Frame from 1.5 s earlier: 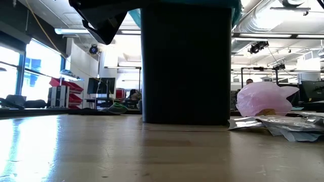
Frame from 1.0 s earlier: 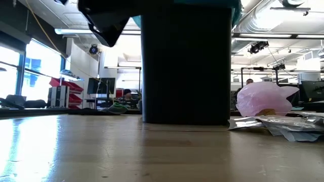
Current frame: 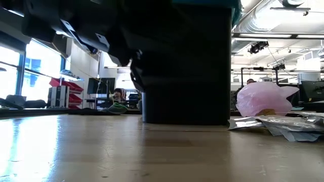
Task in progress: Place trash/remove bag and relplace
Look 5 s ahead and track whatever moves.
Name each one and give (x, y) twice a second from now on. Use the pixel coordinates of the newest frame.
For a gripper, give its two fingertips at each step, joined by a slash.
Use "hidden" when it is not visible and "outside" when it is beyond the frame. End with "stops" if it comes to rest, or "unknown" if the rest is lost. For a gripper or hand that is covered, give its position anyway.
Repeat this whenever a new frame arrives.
large silver foil sheet: (291, 124) (266, 122) (240, 119) (220, 120) (207, 126) (133, 124) (109, 155) (104, 161) stops
clear plastic wrapper: (301, 121) (267, 121) (233, 121) (208, 121) (195, 123) (185, 48) hidden hidden hidden hidden hidden
flat cardboard piece: hidden hidden hidden (243, 128) (230, 128) (225, 121) (220, 118) (216, 119) (212, 122) (210, 125) (210, 126)
small translucent plastic scrap: (313, 116) (285, 116) (257, 115) (238, 116) (230, 116) (228, 113) (221, 114) (217, 115) (213, 117) (210, 119) (210, 120)
brown paper sheet: hidden hidden hidden (287, 126) (281, 125) (293, 130) (291, 130) (289, 129) (286, 127) (285, 126) (285, 125)
white plastic mailer: (311, 133) (286, 135) (261, 137) (246, 138) (246, 139) (258, 138) (254, 137) (249, 137) (246, 138) (247, 141) (248, 141)
small silver foil wrapper: (247, 123) (233, 124) (219, 126) (208, 126) (202, 126) (202, 126) (200, 125) stops
left gripper: (204, 79)/(195, 81) (198, 97)/(191, 97) (193, 114)/(187, 112) (187, 125)/(183, 123) (182, 126)/(179, 124) (198, 57)/(194, 58) outside outside outside outside outside
right gripper: outside outside outside (302, 122)/(296, 118) (294, 122)/(291, 118) (288, 126)/(285, 122) (288, 125)/(285, 120) (285, 124)/(282, 120) (282, 121)/(279, 117) (278, 114)/(273, 105) (267, 91)/(268, 74)

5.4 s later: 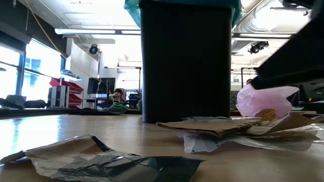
flat cardboard piece: (210, 126) (211, 130) (215, 131) (221, 130) (222, 132) (219, 136) (217, 140) (220, 134) (223, 129) stops
small translucent plastic scrap: (210, 120) (212, 122) (215, 118) (220, 110) (222, 111) (222, 119) (223, 126) (226, 120) (228, 96) hidden hidden
brown paper sheet: (285, 125) (287, 123) (292, 125) (299, 128) (299, 128) (296, 127) (293, 126) (293, 123) (292, 120) stops
white plastic mailer: (248, 141) (251, 142) (255, 144) (261, 146) (263, 147) (263, 148) (263, 150) (263, 145) (263, 141) stops
right gripper: (254, 85)/(257, 71) (232, 112)/(231, 105) (225, 116)/(222, 112) (227, 105)/(224, 101) (232, 108)/(227, 103) (237, 122)/(231, 114) (243, 135)/(235, 126) (244, 129)/(239, 123) (242, 103)/(239, 100) outside outside

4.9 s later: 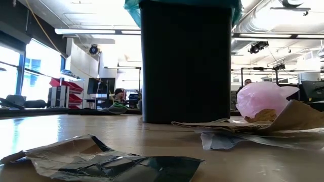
flat cardboard piece: (223, 126) (223, 126) (223, 126) (223, 126) (223, 126) (223, 126) (222, 127) (225, 130) (229, 134) (231, 132) (224, 117)
brown paper sheet: (290, 119) (290, 119) (290, 119) (290, 119) (290, 119) (290, 119) (290, 121) (293, 124) (297, 125) (301, 124) (295, 126)
white plastic mailer: (263, 140) (263, 140) (263, 140) (263, 140) (263, 140) (263, 140) (263, 140) (264, 143) (266, 147) (268, 147) (269, 144)
left gripper: outside outside outside outside (165, 73)/(162, 76) (178, 104)/(175, 104) (188, 123)/(184, 122) (198, 129)/(194, 127) (209, 137)/(207, 133) (211, 133)/(208, 129) (211, 111)/(207, 108)
right gripper: outside outside outside outside (247, 25)/(245, 23) (260, 75)/(250, 68) (265, 121)/(252, 110) (266, 130)/(253, 119) (271, 131)/(256, 122) (274, 128)/(258, 119) (263, 114)/(253, 107)

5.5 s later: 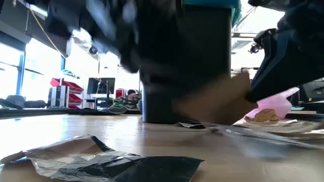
large silver foil sheet: (104, 161) (104, 161) (104, 161) (104, 161) (104, 161) (104, 161) (104, 161) (104, 161) (111, 142) (127, 107) (154, 45)
flat cardboard piece: (217, 102) (208, 44) hidden hidden hidden hidden hidden hidden hidden hidden hidden
white plastic mailer: (271, 141) (278, 137) stops
left gripper: (211, 87)/(207, 85) outside outside outside outside outside outside (35, 104)/(100, 106) (55, 139)/(96, 132) (90, 150)/(99, 143) (122, 70)/(127, 66)
right gripper: (251, 100)/(248, 96) (250, 59)/(247, 55) outside outside outside outside outside outside outside outside outside

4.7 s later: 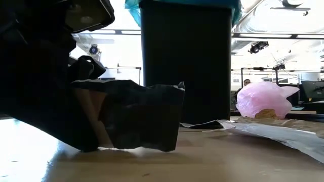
large silver foil sheet: (131, 115) (166, 10) hidden hidden hidden hidden hidden hidden hidden hidden hidden
brown paper sheet: (285, 126) (285, 126) (285, 126) (285, 126) (285, 126) (285, 124) (286, 117) (287, 110) (287, 78) (284, 89) (270, 49)
white plastic mailer: (278, 136) (278, 136) (278, 136) (278, 136) (278, 136) (277, 136) (275, 134) (272, 133) (275, 136) (274, 134) (273, 133)
left gripper: (91, 149)/(99, 143) (137, 31)/(141, 27) outside outside outside outside outside outside outside outside outside
right gripper: outside outside outside outside outside outside outside (311, 128)/(307, 124) (308, 92)/(305, 88) (308, 99)/(303, 94) (288, 56)/(284, 51)

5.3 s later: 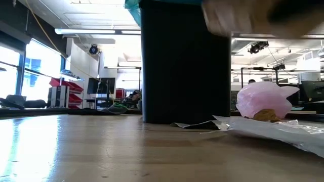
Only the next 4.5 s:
white plastic mailer: (273, 133) (273, 133) (273, 133) (273, 133) (273, 133) (273, 133) (273, 133) (273, 133) (272, 133) (251, 136)
black trash bin with teal liner: (186, 61) (186, 61) (186, 61) (186, 61) (186, 61) (186, 61) (187, 61) (188, 61) (191, 61) (195, 61)
left gripper: outside outside outside outside outside (168, 66)/(164, 66) (169, 82)/(165, 82) (170, 109)/(167, 108) (174, 126)/(171, 124) (183, 124)/(180, 122)
right gripper: (273, 20)/(269, 16) outside outside outside outside outside outside outside (231, 119)/(218, 114) (224, 124)/(209, 119)

